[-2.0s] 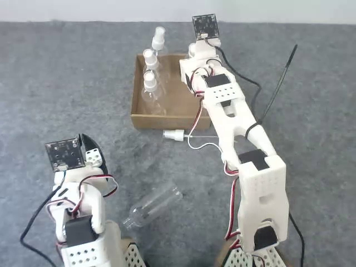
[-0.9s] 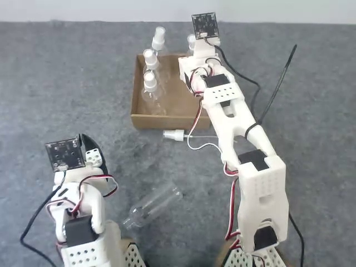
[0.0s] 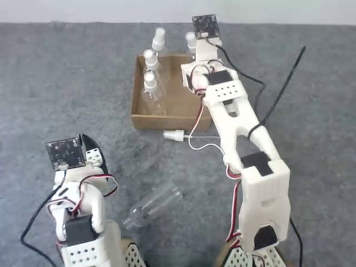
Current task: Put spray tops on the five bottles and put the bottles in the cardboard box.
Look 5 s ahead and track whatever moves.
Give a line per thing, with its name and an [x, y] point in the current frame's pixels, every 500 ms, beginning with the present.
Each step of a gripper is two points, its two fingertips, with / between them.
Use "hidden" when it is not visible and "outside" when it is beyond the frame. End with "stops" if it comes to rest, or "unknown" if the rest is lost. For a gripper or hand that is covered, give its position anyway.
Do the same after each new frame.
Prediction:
left gripper: [79, 134]/[82, 133] [79, 134]/[82, 133] [79, 134]/[82, 133] [74, 133]/[77, 132] [70, 132]/[73, 131] [70, 132]/[73, 131] [68, 132]/[72, 132] [65, 133]/[68, 133] stops
right gripper: [186, 68]/[209, 66] [184, 77]/[208, 73] [173, 97]/[197, 90] [162, 120]/[184, 108] [157, 145]/[176, 130] [157, 174]/[174, 157] [157, 195]/[169, 174] [156, 205]/[161, 182] [156, 211]/[156, 186] [160, 202]/[160, 180] [170, 194]/[171, 174]

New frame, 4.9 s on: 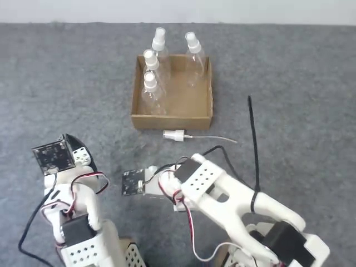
right gripper: [166, 196]/[166, 175] [180, 191]/[183, 172] [194, 186]/[200, 168] [204, 180]/[212, 164] [201, 179]/[210, 162] [189, 184]/[200, 164] [185, 184]/[197, 163] [184, 184]/[196, 163] [185, 184]/[196, 164] [186, 185]/[197, 165] [188, 186]/[197, 167]

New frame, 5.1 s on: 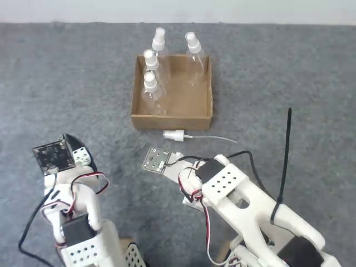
clear plastic bottle: hidden hidden hidden hidden [245, 146] [255, 139] [255, 129] [253, 119] [250, 108] [243, 112] [235, 116]
left gripper: [62, 134]/[66, 133] [62, 134]/[66, 133] [64, 134]/[67, 133] [77, 132]/[81, 131] [99, 128]/[102, 128] [112, 129]/[115, 128] [119, 132]/[122, 131] [125, 135]/[128, 135] [131, 139]/[135, 138] [129, 138]/[132, 138] [127, 138]/[130, 137]
right gripper: [188, 186]/[197, 167] [190, 187]/[199, 169] [194, 183]/[205, 165] [206, 171]/[223, 156] [224, 153]/[249, 143] [239, 137]/[267, 134] [240, 124]/[268, 123] [238, 112]/[265, 113] [236, 100]/[263, 102] [229, 104]/[255, 106] [222, 109]/[247, 110]

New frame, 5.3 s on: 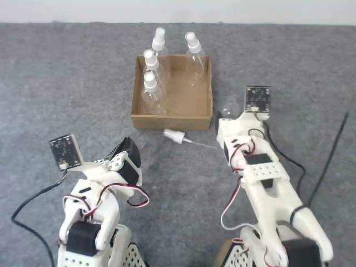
clear plastic bottle: [230, 118] [225, 126] [220, 134] [219, 138] stops
white spray top with tube: [184, 139] [178, 149] [173, 159] [170, 165] [170, 165] [170, 165] [170, 165] [166, 170] [169, 169] [175, 165] [173, 167]
left gripper: [126, 137]/[129, 137] [124, 137]/[127, 136] [121, 136]/[125, 136] [123, 135]/[127, 135] [135, 133]/[141, 135] [142, 145]/[155, 144] [145, 154]/[159, 150] [148, 156]/[162, 150] [149, 156]/[163, 150] [152, 155]/[166, 149] [157, 157]/[170, 151]
right gripper: [218, 111]/[243, 112] [212, 122]/[237, 120] [205, 132]/[231, 128] [205, 136]/[232, 133] [206, 135]/[233, 132] [206, 135]/[233, 132] [207, 138]/[233, 134] stops

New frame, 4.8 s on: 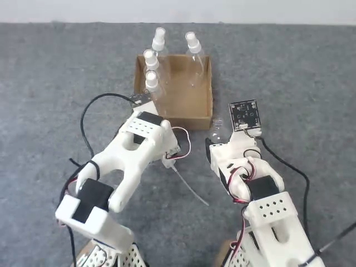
clear plastic bottle: [220, 139] [220, 139] [220, 139] [220, 139] [223, 141] [222, 142] [220, 143] [216, 146] [210, 146] [206, 146] [203, 148]
white spray top with tube: [173, 167] [171, 168] [166, 172] [165, 175] [159, 164] [146, 149] [131, 134] [119, 117] [120, 110] [120, 107] [120, 105]
left gripper: [157, 156]/[171, 151] [157, 157]/[168, 152] [158, 157]/[165, 154] [155, 158]/[163, 155] [144, 144]/[153, 142] [127, 131]/[135, 128] [109, 120]/[117, 114] [95, 107]/[103, 99] [94, 101]/[102, 92] [94, 99]/[102, 90] [93, 97]/[102, 88]
right gripper: [207, 138]/[233, 134] [207, 138]/[233, 134] [207, 138]/[233, 134] [207, 138]/[233, 134] [209, 138]/[235, 135] [207, 139]/[233, 133] [204, 140]/[230, 131] [199, 143]/[224, 132] [192, 142]/[217, 130] [187, 143]/[211, 128] [184, 145]/[207, 130]

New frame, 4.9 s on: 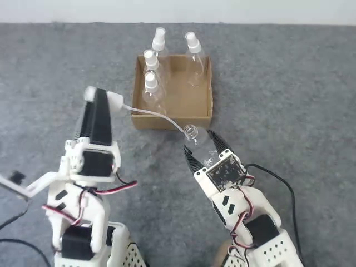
clear plastic bottle: [203, 148] [201, 149] [199, 150] [199, 150] [199, 151] [200, 151] [200, 151] [200, 151] [200, 151] [200, 151] [191, 159]
white spray top with tube: [118, 104] [127, 106] [140, 112] [169, 127] [183, 135] [186, 137] [186, 138] [186, 137] [184, 136] [185, 136] [176, 144]
left gripper: [91, 97]/[100, 88] [102, 98]/[111, 90] [118, 101]/[127, 95] [151, 113]/[161, 110] [166, 119]/[178, 120] [170, 123]/[183, 124] [170, 127]/[187, 127] [169, 130]/[191, 132] [167, 133]/[196, 139] [142, 121]/[164, 119] [144, 114]/[150, 114]
right gripper: [184, 145]/[207, 130] [182, 147]/[205, 131] [180, 148]/[202, 131] [180, 149]/[202, 132] [181, 151]/[202, 134] [181, 151]/[203, 134] [182, 152]/[203, 134] [182, 152]/[203, 134] [181, 151]/[203, 134] [181, 151]/[203, 134] [171, 159]/[193, 139]

